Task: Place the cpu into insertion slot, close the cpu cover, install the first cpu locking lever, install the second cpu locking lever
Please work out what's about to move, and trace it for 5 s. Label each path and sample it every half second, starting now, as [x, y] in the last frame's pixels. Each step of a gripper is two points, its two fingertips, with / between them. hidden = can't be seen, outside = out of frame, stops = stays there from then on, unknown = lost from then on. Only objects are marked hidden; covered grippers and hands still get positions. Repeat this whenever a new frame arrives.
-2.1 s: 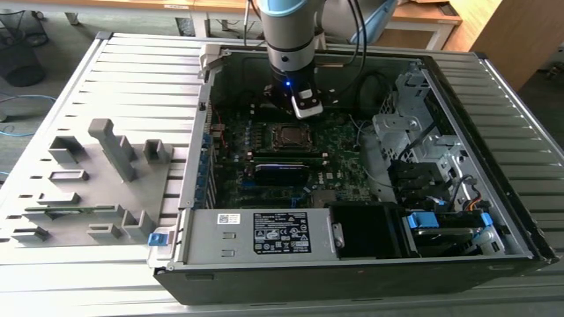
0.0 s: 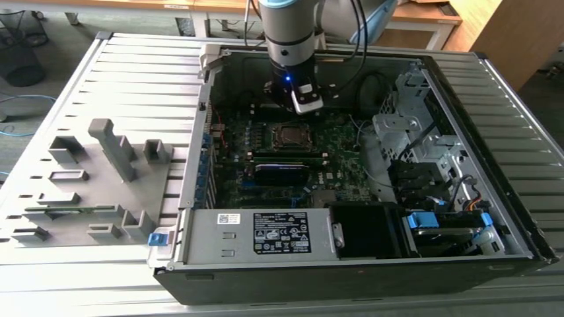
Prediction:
gripper: [299, 118]/[298, 118] [299, 118]/[299, 118] [301, 118]/[301, 118] [304, 118]/[304, 118] [304, 118]/[303, 118] [303, 116]/[303, 116] [303, 116]/[303, 116] [303, 114]/[303, 114] [304, 111]/[304, 111] [304, 109]/[304, 109] [305, 106]/[305, 106]

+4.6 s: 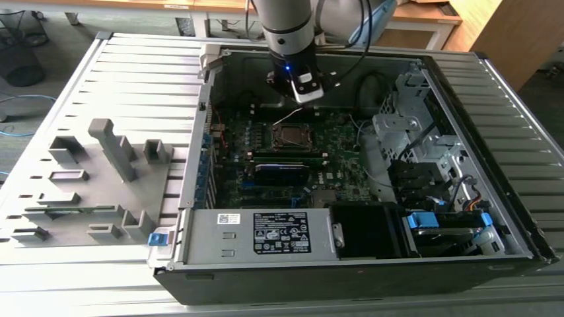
gripper: [305, 108]/[304, 108] [305, 106]/[305, 106] [305, 105]/[305, 105] [305, 105]/[305, 105] [305, 104]/[305, 104] [305, 103]/[305, 103] [302, 104]/[302, 104] [298, 106]/[298, 106] [293, 109]/[293, 109] stops

